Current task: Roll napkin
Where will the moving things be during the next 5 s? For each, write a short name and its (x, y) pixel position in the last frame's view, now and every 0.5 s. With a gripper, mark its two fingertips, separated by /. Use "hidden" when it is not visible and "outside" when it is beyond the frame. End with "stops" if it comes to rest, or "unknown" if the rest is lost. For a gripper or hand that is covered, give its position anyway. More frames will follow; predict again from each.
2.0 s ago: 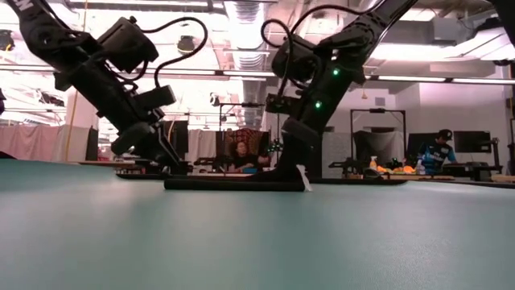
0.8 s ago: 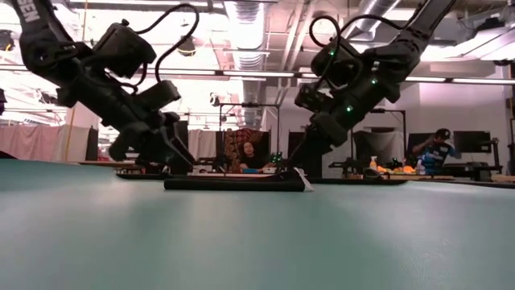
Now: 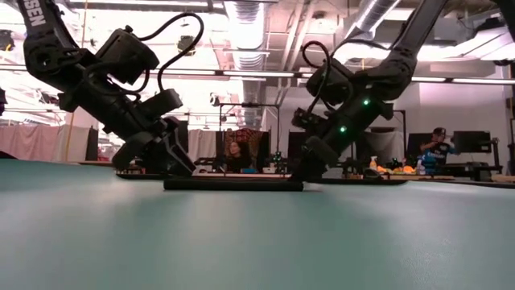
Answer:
black napkin with white tag: (234, 184) (235, 184) (235, 184) (235, 184) (234, 184) (232, 184) (232, 183) (233, 180) (233, 176) (233, 172) (237, 175)
robot's left gripper: (194, 165)/(191, 170) (197, 160)/(193, 165) (198, 159)/(192, 167) (189, 167)/(176, 182) (186, 171)/(176, 184) (185, 196)/(178, 206) (181, 204)/(180, 204) (180, 190)/(180, 190) (185, 171)/(185, 171) (188, 169)/(188, 169) (188, 167)/(188, 167)
robot's right gripper: (288, 185)/(290, 184) (279, 159)/(279, 159) (279, 176)/(276, 174) (290, 180)/(280, 174) (287, 180)/(280, 174) (293, 216)/(288, 211) (291, 214)/(290, 211) (295, 187)/(295, 187) (290, 176)/(290, 176) (289, 166)/(289, 167) (290, 166)/(290, 167)

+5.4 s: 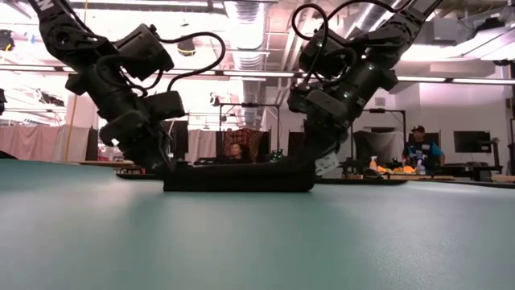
black napkin with white tag: (240, 176) (241, 175) (245, 175) (249, 176) (249, 180) (249, 182) (238, 179) (230, 177) (231, 179) stops
robot's left gripper: (176, 179)/(175, 179) (187, 170)/(187, 170) (188, 169)/(188, 169) (187, 178)/(187, 178) (189, 189)/(189, 189) (167, 197)/(167, 197) (145, 170)/(145, 170) (144, 172)/(144, 172) (150, 172)/(150, 172) (148, 174)/(148, 174) (141, 183)/(141, 183)
robot's right gripper: (292, 168)/(292, 169) (290, 165)/(290, 166) (296, 169)/(297, 170) (297, 173)/(298, 174) (290, 176)/(291, 176) (305, 182)/(306, 183) (309, 136)/(309, 137) (307, 168)/(307, 169) (310, 196)/(311, 196) (306, 182)/(307, 183) (296, 178)/(297, 179)

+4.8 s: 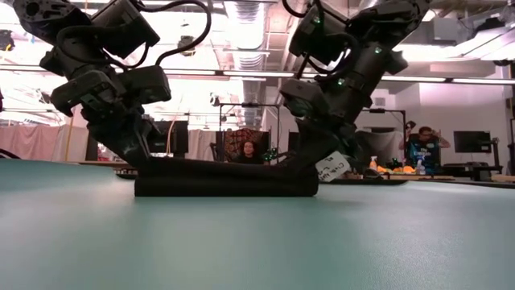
robot's left gripper: (144, 174)/(144, 174) (143, 207)/(143, 207) (146, 190)/(146, 190) (147, 194)/(147, 194) (145, 195)/(145, 195) (146, 195)/(146, 195) (152, 192)/(152, 192) stops
robot's right gripper: (298, 179)/(299, 180) (299, 183)/(301, 184) (293, 180)/(295, 181) (292, 179)/(296, 182) (279, 169)/(286, 174) (278, 163)/(285, 167) (274, 116)/(277, 119) (278, 151)/(278, 151) (281, 160)/(281, 160) (279, 159)/(279, 159) (275, 151)/(274, 151)

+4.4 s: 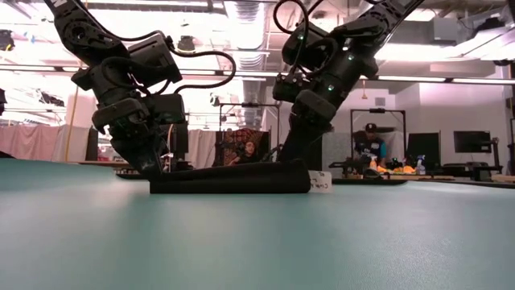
robot's left gripper: (149, 193)/(149, 193) (151, 192)/(151, 192) (150, 192)/(150, 192) (150, 192)/(150, 192) (150, 192)/(150, 192) (150, 192)/(150, 192) (150, 192)/(150, 192) (160, 188)/(159, 188) (169, 164)/(168, 164) (184, 145)/(184, 145) (183, 175)/(183, 175)
robot's right gripper: (279, 159)/(279, 159) (272, 140)/(272, 140) (277, 180)/(277, 180) (275, 170)/(275, 170) (273, 167)/(273, 167) (273, 167)/(272, 167) (275, 170)/(275, 170) (286, 183)/(286, 183) stops

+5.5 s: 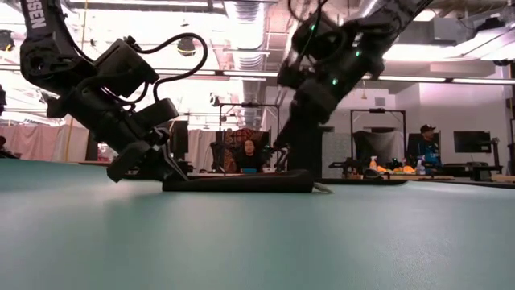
black napkin with white tag: (240, 184) (239, 184) (237, 184) (235, 184) (234, 183) (234, 183) (235, 183) (236, 183) (229, 182) (228, 175) (227, 174)
robot's left gripper: (176, 194)/(176, 194) (173, 196)/(173, 196) (173, 197)/(173, 197) (179, 184)/(179, 184) (161, 150)/(155, 154) (180, 166)/(167, 181) (181, 177)/(172, 192) (173, 186)/(172, 189) (167, 176)/(167, 176) (167, 150)/(167, 150) (152, 174)/(152, 174)
robot's right gripper: (274, 148)/(274, 148) (294, 179)/(284, 172) (304, 192)/(294, 182) (302, 207)/(302, 205) (298, 205)/(298, 204) (296, 205)/(296, 203) (296, 205)/(295, 203) (296, 205)/(295, 203) (291, 194)/(290, 193) (286, 179)/(285, 178) (289, 157)/(289, 158)

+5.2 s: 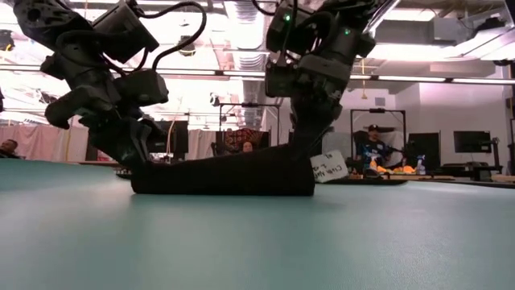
black napkin with white tag: (227, 173) (233, 174) (232, 175) (232, 181) (236, 178) (236, 176) (242, 177) (246, 177) (221, 172) (216, 171) (217, 173)
robot's left gripper: (149, 174)/(149, 174) (165, 162)/(165, 162) (168, 165)/(168, 165) (168, 180)/(168, 180) (180, 166)/(180, 166) (183, 167)/(183, 167) (191, 172)/(191, 172) (182, 196)/(182, 196) (139, 170)/(139, 170) (149, 176)/(149, 176) (155, 173)/(155, 173)
robot's right gripper: (293, 159)/(293, 161) (301, 166)/(301, 168) (298, 167)/(299, 168) (298, 188)/(298, 188) (296, 178)/(296, 179) (290, 173)/(291, 174) (289, 170)/(289, 171) (286, 160)/(287, 161) (288, 153)/(288, 155) (279, 152)/(280, 154) (280, 162)/(280, 163)

